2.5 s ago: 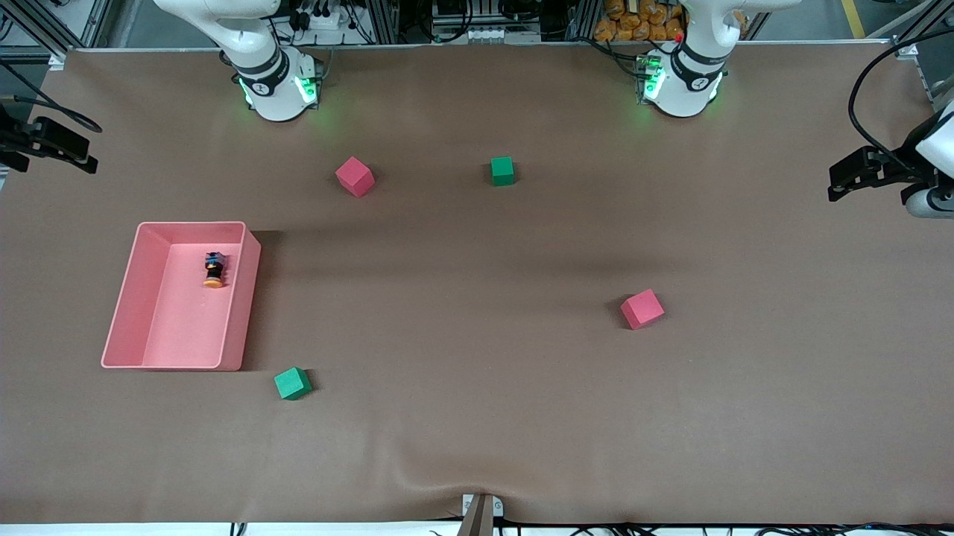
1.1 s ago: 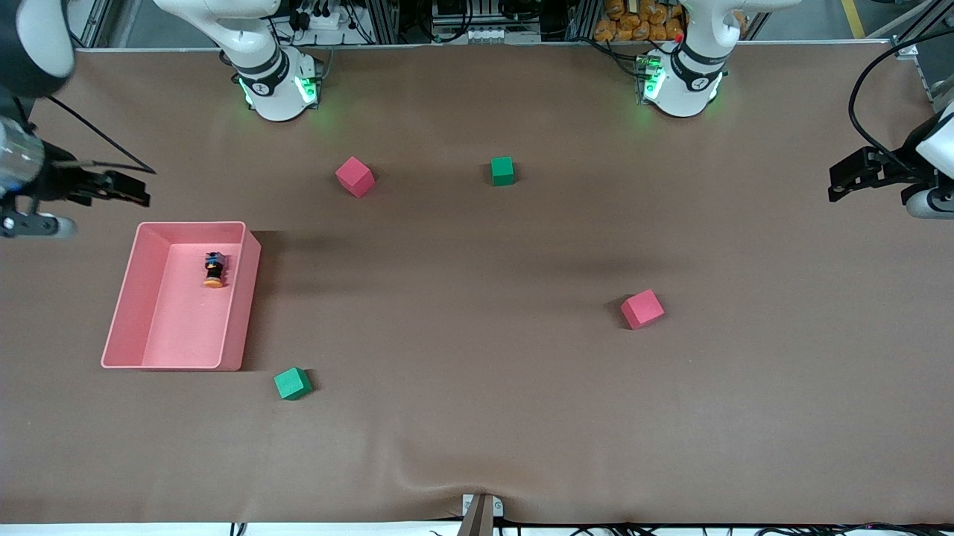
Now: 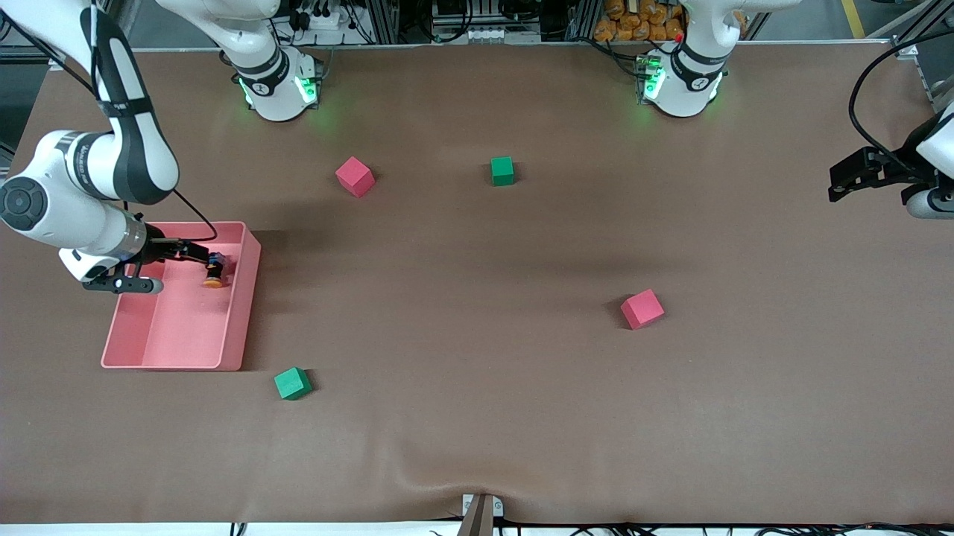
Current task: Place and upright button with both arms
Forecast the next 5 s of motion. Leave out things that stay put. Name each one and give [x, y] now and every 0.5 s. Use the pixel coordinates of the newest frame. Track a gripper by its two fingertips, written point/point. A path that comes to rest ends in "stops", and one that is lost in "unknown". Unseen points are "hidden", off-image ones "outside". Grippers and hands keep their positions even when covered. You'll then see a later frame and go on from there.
black push button with orange cap: [213, 270] [213, 270] [213, 270] [213, 270] [213, 270] [214, 270] [215, 270] [212, 270] [208, 272] [185, 275] [181, 284]
robot's right gripper: [164, 257]/[204, 259] [167, 264]/[206, 265] [186, 262]/[223, 262] [192, 256]/[229, 257] [202, 254]/[238, 254] [201, 257]/[236, 258] [201, 259]/[237, 259] [212, 260]/[228, 261] [210, 264]/[223, 264] [182, 263]/[196, 262] [176, 278]/[192, 274]

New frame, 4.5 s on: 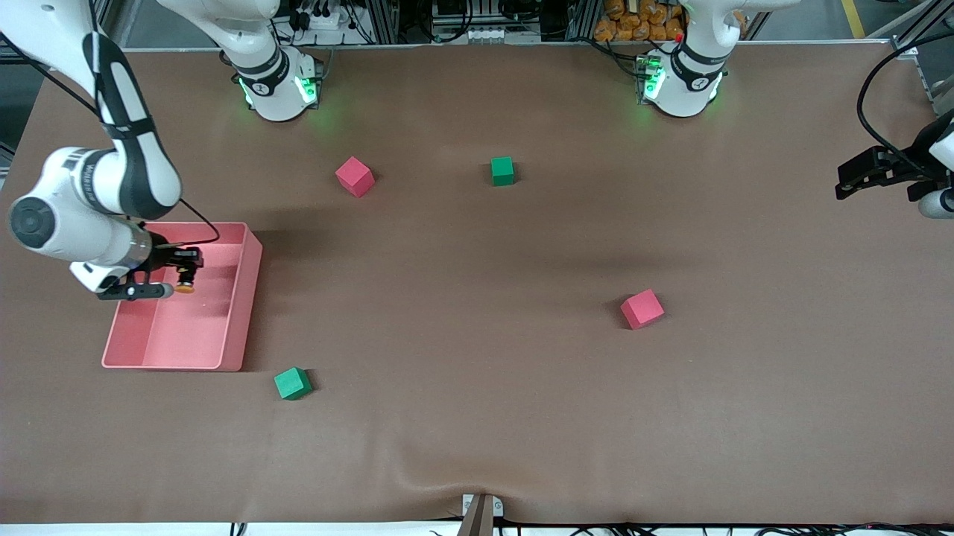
black push button with orange cap: [186, 274] [175, 283] [282, 294] [404, 293] [457, 292] [476, 287] stops
robot's left gripper: [841, 194]/[908, 195] [841, 194]/[908, 194] [841, 194]/[908, 194] [841, 194]/[908, 194] [841, 194]/[908, 194] [841, 194]/[907, 194] [840, 195]/[906, 195] [816, 206]/[879, 208] [704, 226]/[758, 228] [605, 257]/[655, 254] [538, 274]/[582, 269]
robot's right gripper: [185, 263]/[199, 262] [171, 276]/[187, 273] [269, 292]/[285, 285] [392, 287]/[407, 283] [447, 286]/[461, 284] [466, 278]/[480, 277] [456, 279]/[486, 276] [382, 268]/[426, 270] [278, 271]/[326, 271] [206, 260]/[256, 262] [139, 254]/[190, 251]

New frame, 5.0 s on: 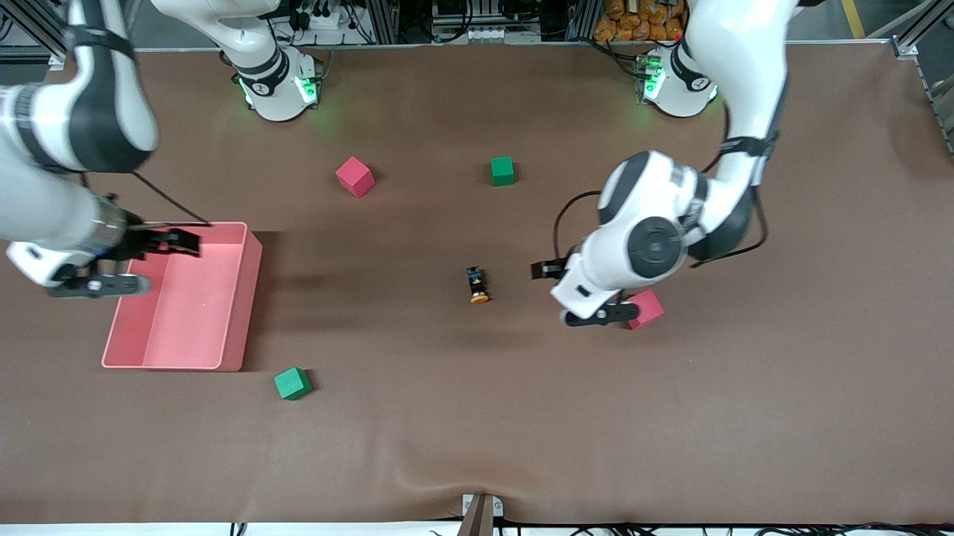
robot's left gripper: [542, 274]/[586, 269] [497, 280]/[537, 275] [475, 281]/[513, 274] [460, 277]/[498, 272] [461, 281]/[498, 275] [464, 283]/[494, 279] [464, 283]/[493, 279] [466, 283]/[492, 279] [472, 283]/[485, 281] [467, 286]/[481, 284] [465, 288]/[479, 286]
robot's right gripper: [145, 254]/[196, 252] [85, 237]/[142, 232] [56, 211]/[118, 208] [61, 188]/[122, 186] [62, 189]/[123, 185] [62, 190]/[123, 185] [63, 190]/[124, 185] [74, 190]/[135, 183] stops

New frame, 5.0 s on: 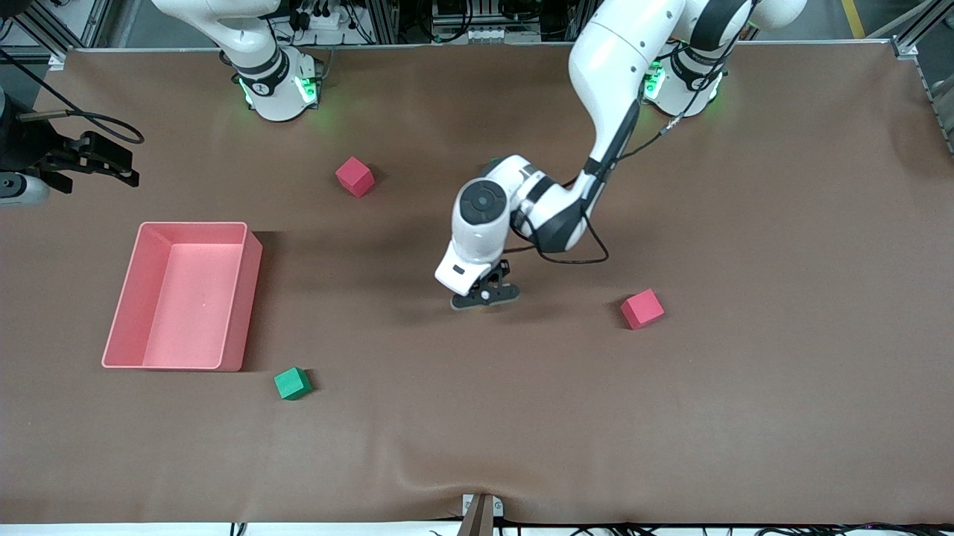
robot's left gripper: [465, 289]/[479, 287] [453, 276]/[467, 272] [460, 261]/[472, 254] [452, 250]/[464, 243] [455, 251]/[467, 245] [463, 258]/[475, 252] [468, 263]/[480, 258] [470, 265]/[482, 259] [461, 266]/[488, 253] [439, 251]/[474, 237] [432, 229]/[468, 211]

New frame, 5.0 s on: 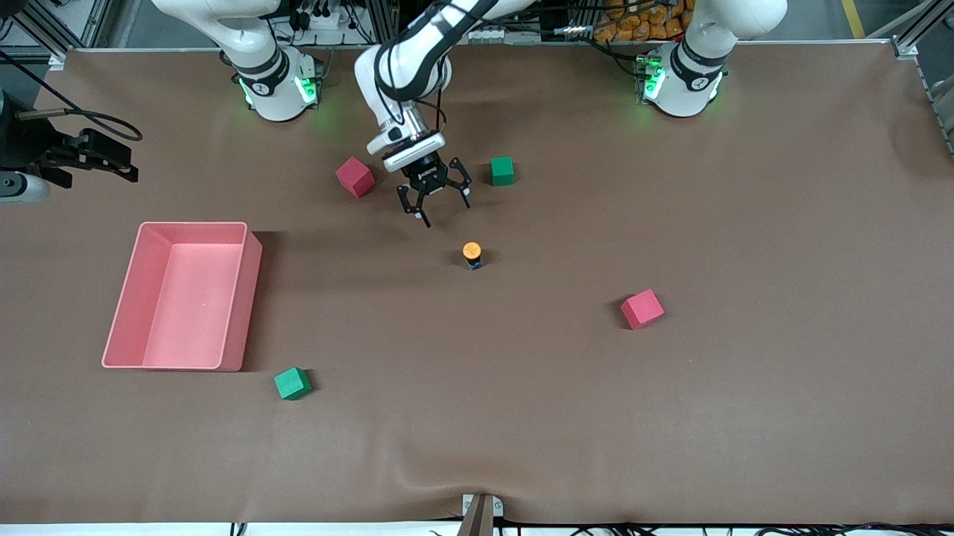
robot's left gripper: [432, 227]/[468, 209] [449, 226]/[491, 203] [494, 233]/[543, 209] [564, 230]/[617, 208] [674, 237]/[732, 223] [793, 212]/[857, 209] [881, 179]/[949, 180] [844, 184]/[908, 188] [844, 186]/[907, 189] [841, 159]/[903, 162] [821, 134]/[886, 135]
robot's right gripper: [73, 182]/[134, 176] [74, 182]/[135, 176] [73, 181]/[134, 175] [73, 181]/[134, 175] [74, 181]/[134, 175] [74, 181]/[135, 175] [75, 181]/[135, 175] [75, 181]/[135, 175] [74, 181]/[135, 175] [74, 181]/[134, 175] [55, 171]/[114, 174]

